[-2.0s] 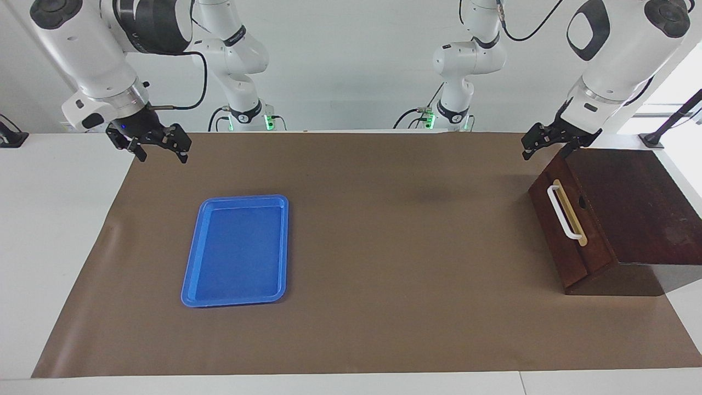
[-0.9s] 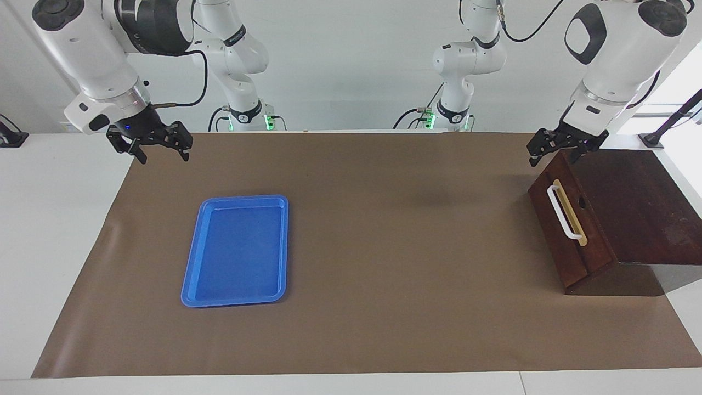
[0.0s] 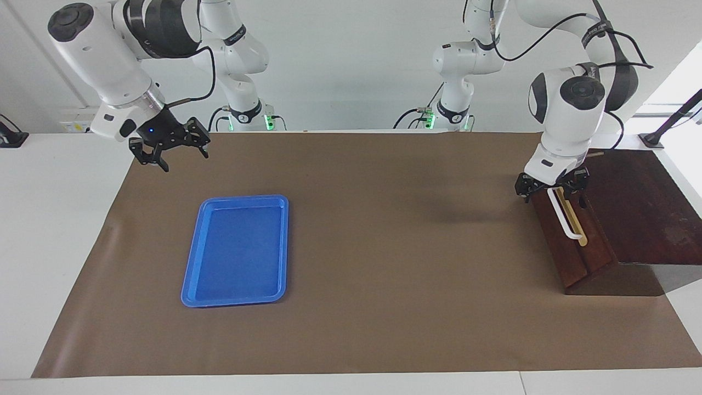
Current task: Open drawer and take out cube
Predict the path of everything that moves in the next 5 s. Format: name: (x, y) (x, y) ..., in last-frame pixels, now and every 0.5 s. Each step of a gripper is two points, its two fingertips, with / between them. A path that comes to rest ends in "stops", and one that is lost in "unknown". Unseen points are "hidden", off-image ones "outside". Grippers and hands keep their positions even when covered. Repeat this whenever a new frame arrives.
wooden drawer with white handle: (610, 218) (610, 218) (605, 218) (577, 218) (556, 218) stops
yellow cube: hidden hidden hidden (564, 204) (543, 204) stops
robot's left gripper: (527, 211)/(564, 208) (532, 221)/(568, 217) (532, 228)/(567, 223) (493, 235)/(527, 229) (475, 235)/(508, 229) (491, 225)/(524, 215) (564, 220)/(576, 196) (567, 224)/(563, 197) (561, 216)/(553, 189) (555, 214)/(547, 194) (558, 208)/(552, 192)
robot's right gripper: (184, 173)/(217, 154) (227, 179)/(246, 150) (288, 181)/(295, 151) (344, 181)/(344, 153) (380, 179)/(375, 154) (384, 192)/(379, 168) (394, 192)/(388, 168) (406, 186)/(399, 160) (415, 186)/(407, 161) (416, 193)/(409, 167) (415, 194)/(408, 168)

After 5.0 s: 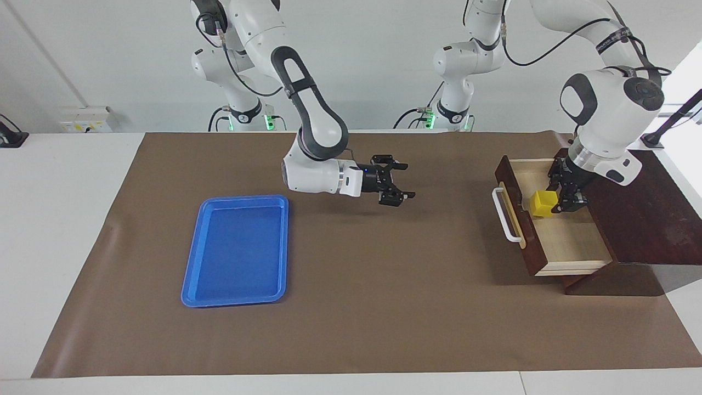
yellow cube: (544, 203) (533, 187) (480, 195) (454, 189) (442, 184) stops
robot's left gripper: (558, 210)/(551, 194) (550, 194)/(541, 176) (484, 201)/(474, 185) (460, 193)/(451, 177) (455, 191)/(447, 176) (455, 191)/(447, 176) (455, 191)/(447, 176) (455, 191)/(447, 177) (456, 192)/(447, 176) (466, 193)/(451, 168) (509, 205)/(494, 179)
robot's right gripper: (415, 194)/(408, 168) (417, 194)/(409, 168) (422, 193)/(414, 168) (428, 205)/(420, 179) (444, 201)/(434, 175) (447, 199)/(436, 174) (449, 197)/(441, 177) stops

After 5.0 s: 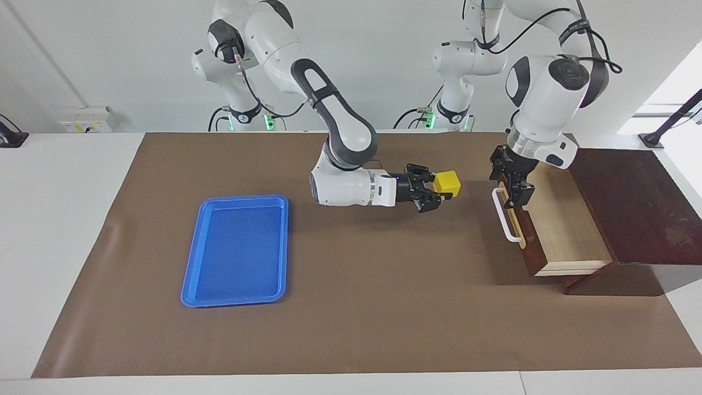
wooden drawer with white handle: (555, 218) (555, 218) (571, 218) (597, 218) (610, 218) stops
yellow cube: (446, 183) (413, 209) (353, 235) (280, 258) (248, 266) (254, 266) stops
robot's left gripper: (509, 206)/(495, 180) (517, 229)/(507, 202) (547, 229)/(533, 203) (583, 223)/(567, 197) (583, 217)/(572, 190) (540, 192)/(555, 169) (525, 165)/(554, 154) (519, 161)/(550, 153) (519, 158)/(551, 151) (523, 156)/(556, 150) (524, 156)/(557, 151)
robot's right gripper: (453, 195)/(446, 179) (418, 221)/(413, 204) (337, 256)/(336, 237) (258, 280)/(262, 260) (249, 279)/(252, 261) (257, 277)/(259, 261) (259, 281)/(262, 259) (253, 282)/(259, 251) (242, 264)/(253, 228) (216, 223)/(240, 189) (170, 161)/(207, 139)

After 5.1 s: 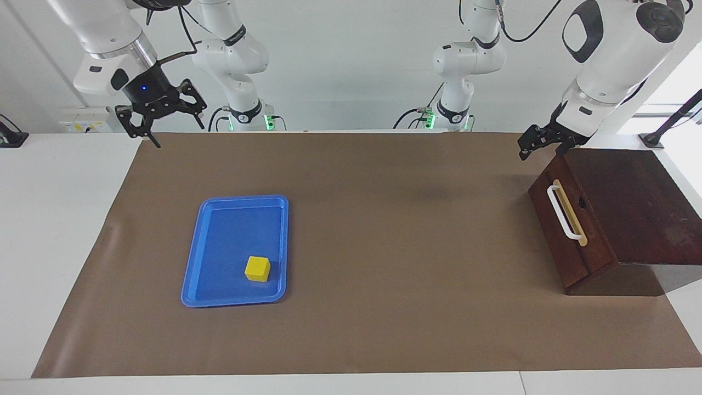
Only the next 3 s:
robot's right gripper: (161, 146)/(201, 128) (153, 113)/(195, 113) (145, 127)/(186, 129) (151, 136)/(191, 138) (160, 141)/(198, 143) stops

